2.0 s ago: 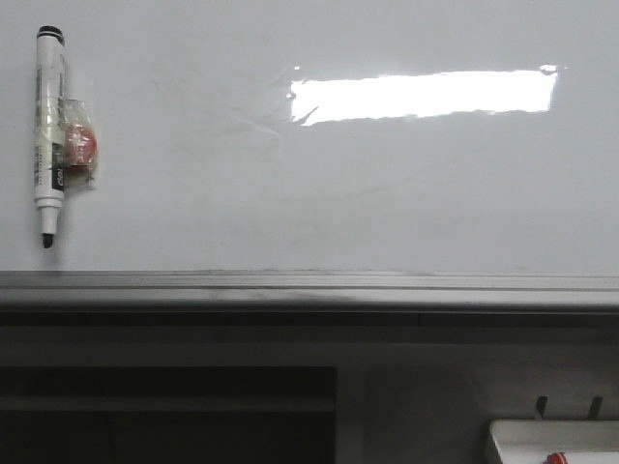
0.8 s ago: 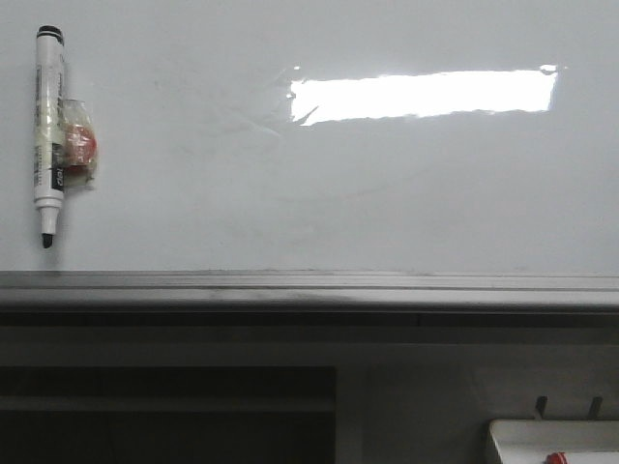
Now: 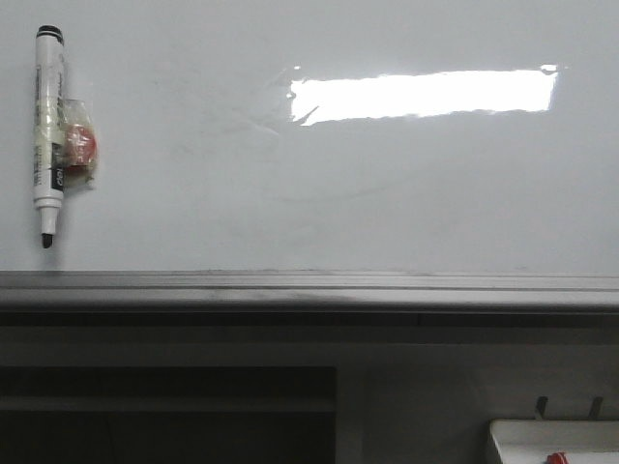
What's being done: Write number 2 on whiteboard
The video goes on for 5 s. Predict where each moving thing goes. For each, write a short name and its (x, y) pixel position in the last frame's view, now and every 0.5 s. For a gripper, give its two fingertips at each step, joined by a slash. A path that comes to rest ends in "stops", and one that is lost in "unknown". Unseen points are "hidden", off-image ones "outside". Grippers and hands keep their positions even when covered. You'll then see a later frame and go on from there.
black-tipped marker with taped red magnet: (52, 138) (52, 138) (52, 138) (52, 138) (52, 138) (52, 138) (60, 138) (138, 133) (247, 125) (268, 120) (273, 124)
left gripper: outside outside outside outside outside (73, 159)/(0, 169) (98, 175)/(36, 171) (139, 205)/(115, 171) (215, 225)/(192, 186) (232, 222)/(208, 176) (235, 228)/(210, 178)
right gripper: outside outside outside outside outside outside outside outside outside (280, 0)/(237, 46) (254, 89)/(271, 85)

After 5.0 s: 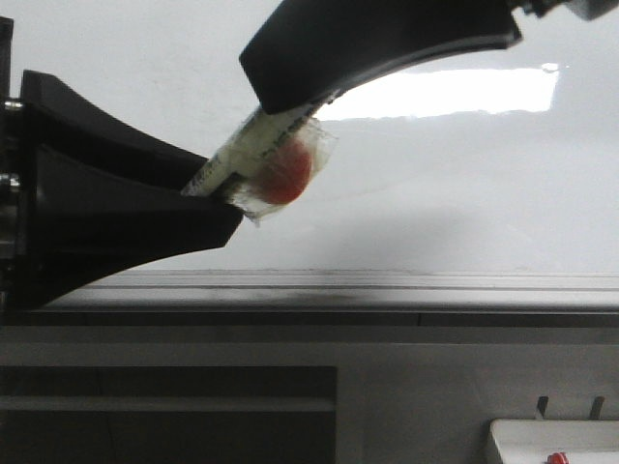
black-tipped marker with taped red magnet: (273, 124) (279, 65) (284, 0) (267, 13) (251, 21) (307, 75) (362, 129) (392, 158) (317, 120) (258, 117) (228, 99)
left gripper: (235, 228)/(210, 178) (184, 101)/(150, 65) outside outside outside outside outside outside (162, 121)/(137, 70) (215, 212)/(177, 140) (203, 210)/(169, 162)
right gripper: (254, 89)/(271, 85) (263, 27)/(279, 24) outside outside (239, 0)/(255, 0) (295, 50)/(312, 50) (351, 101)/(369, 101) (383, 122)/(401, 123) (308, 69)/(327, 70) (241, 66)/(261, 66) (208, 45)/(230, 46)

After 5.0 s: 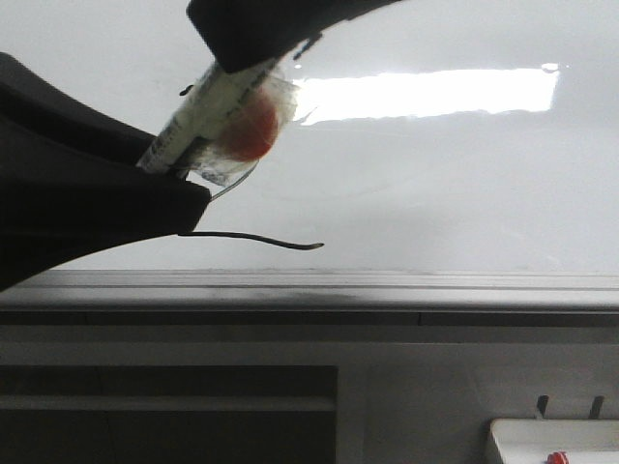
black-tipped marker with taped red magnet: (228, 99) (35, 93) (95, 111) (87, 118) stops
left gripper: (203, 210)/(169, 162) (70, 164)/(41, 102) (127, 176)/(124, 111) (158, 160)/(121, 95) outside outside outside outside outside outside outside

